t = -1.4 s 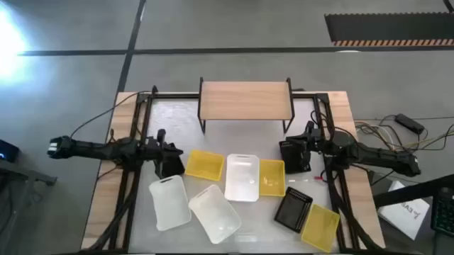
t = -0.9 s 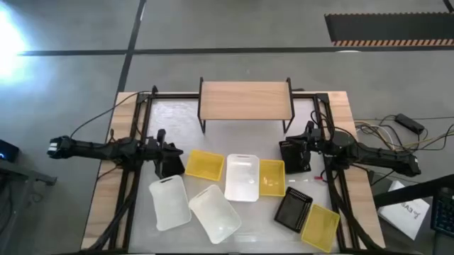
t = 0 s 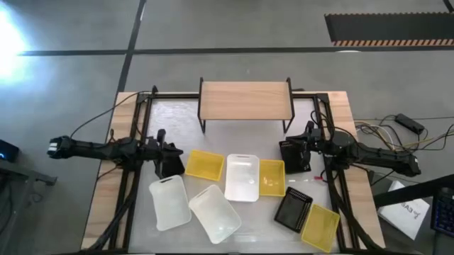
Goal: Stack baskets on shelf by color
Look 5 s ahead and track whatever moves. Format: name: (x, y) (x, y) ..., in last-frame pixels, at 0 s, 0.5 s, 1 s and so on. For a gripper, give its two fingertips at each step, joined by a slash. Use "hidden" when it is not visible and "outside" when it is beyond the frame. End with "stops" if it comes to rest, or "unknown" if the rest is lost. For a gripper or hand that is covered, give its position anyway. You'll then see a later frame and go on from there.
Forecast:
yellow basket: (204, 165) (204, 165) (204, 165) (204, 165) (204, 165) (204, 165) (203, 165) (203, 166) (200, 164) (229, 153) (226, 116)
robot's left gripper: (185, 154)/(185, 154) (185, 154)/(185, 154) (179, 137)/(179, 137) (192, 126)/(192, 126) (215, 137)/(215, 138) (214, 160)/(221, 164) (214, 166)/(222, 169) (214, 168)/(221, 172) (209, 174)/(209, 174) (222, 171)/(222, 171) (224, 112)/(224, 112)

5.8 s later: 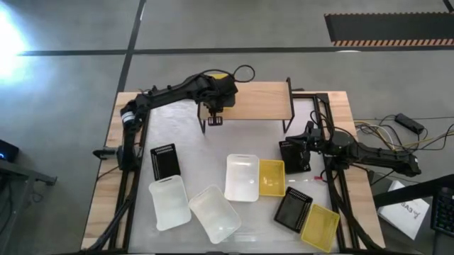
black basket: (293, 209) (293, 209) (293, 209) (293, 209) (293, 209) (292, 209) (291, 208) (291, 202) (267, 134) (257, 110) (250, 95)
robot's left gripper: (218, 107)/(218, 107) (219, 103)/(219, 107) (216, 100)/(218, 106) (259, 161)/(257, 168) (276, 219)/(273, 227) (282, 217)/(278, 226) (279, 218)/(276, 222) (279, 228)/(279, 228) (260, 150)/(260, 150) (251, 115)/(251, 115) (246, 111)/(246, 111)

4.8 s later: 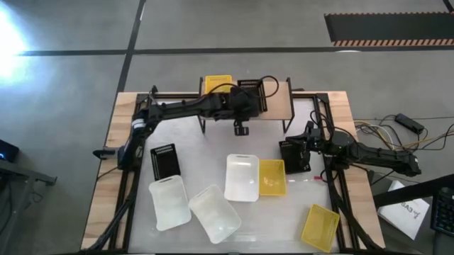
black basket: (252, 96) (248, 93) (245, 89) stops
white basket: (242, 178) (242, 178) (242, 178) (242, 178) (242, 178) (242, 178) (242, 178) (243, 176) (243, 172) (243, 171) (245, 167)
robot's left gripper: (248, 112)/(248, 112) (243, 105)/(243, 107) (239, 96)/(240, 102) (242, 100)/(243, 106) (246, 175)/(245, 182) (248, 196)/(247, 205) (245, 194)/(245, 206) (244, 193)/(244, 199) (247, 193)/(247, 194) (247, 188)/(247, 193) (218, 167)/(222, 175)
robot's right gripper: (285, 139)/(285, 139) (285, 139)/(285, 139) (285, 139)/(285, 139) (285, 139)/(285, 139) (285, 139)/(285, 139) (285, 139)/(285, 139) (285, 139)/(285, 139) (285, 138)/(285, 138) (285, 159)/(285, 159) (263, 182)/(262, 178) (246, 200)/(244, 192)

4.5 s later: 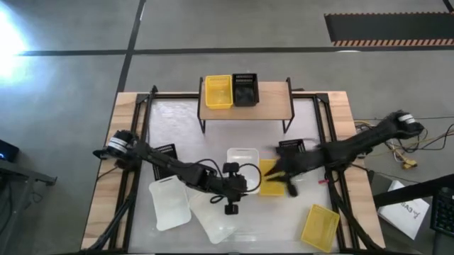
white basket: (243, 171) (245, 167) (247, 164) (249, 161) (270, 112) (273, 93) (273, 93) (276, 92) (275, 91) stops
robot's left gripper: (247, 188)/(247, 193) (218, 167)/(222, 175) (217, 175)/(220, 183) (216, 178)/(219, 186) (217, 177)/(220, 185) (218, 175)/(221, 183) (218, 175)/(221, 183) (219, 176)/(222, 183) (220, 177)/(223, 185) (220, 178)/(223, 186) (213, 168)/(215, 177)
robot's right gripper: (263, 182)/(262, 178) (246, 200)/(244, 192) (240, 196)/(240, 195) (256, 183)/(256, 183) (276, 122)/(276, 122) (277, 113)/(277, 113) (283, 106)/(283, 106) (277, 110)/(277, 110) (279, 106)/(278, 104) (271, 100)/(273, 95) (277, 111)/(279, 107)

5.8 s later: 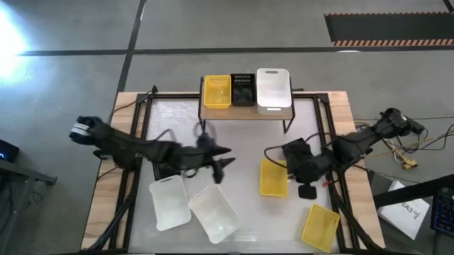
yellow basket: (274, 178) (274, 178) (274, 178) (272, 177) (273, 179) (245, 143) (216, 104) (217, 94) (218, 88) (216, 90) (215, 91)
robot's left gripper: (231, 150)/(235, 157) (275, 170)/(275, 178) (268, 192)/(269, 199) (272, 189)/(274, 197) (273, 195)/(274, 196) (256, 180)/(256, 180) (221, 111)/(221, 111) (220, 101)/(220, 101) (219, 103)/(219, 103) (218, 99)/(218, 105) (215, 105)/(215, 115)
robot's right gripper: (288, 179)/(287, 176) (298, 169)/(300, 166) (302, 164)/(303, 161) (303, 163)/(304, 161) (304, 164)/(305, 162) (303, 164)/(304, 162) (290, 155)/(292, 153) (278, 155)/(280, 153) (276, 155)/(278, 153) (275, 151)/(277, 149) (274, 146)/(276, 144)

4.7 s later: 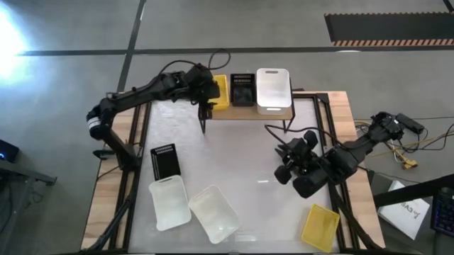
black basket: (300, 157) (300, 157) (300, 157) (300, 157) (300, 155) (295, 156) (282, 163) (246, 115) (240, 84) (241, 82) (242, 86)
robot's left gripper: (215, 93)/(216, 103) (214, 113)/(213, 120) (212, 105)/(212, 111) (218, 127)/(219, 133) (231, 161)/(231, 167) (234, 160)/(234, 166) (230, 155)/(231, 161) (218, 147)/(219, 153) stops
robot's right gripper: (275, 149)/(277, 147) (274, 146)/(276, 144) (280, 166)/(281, 164) (308, 180)/(307, 175) (303, 176)/(302, 170) (302, 176)/(301, 172) (284, 181)/(284, 181) (242, 132)/(242, 132) (239, 95)/(239, 95) (242, 99)/(242, 99) (245, 100)/(246, 96)

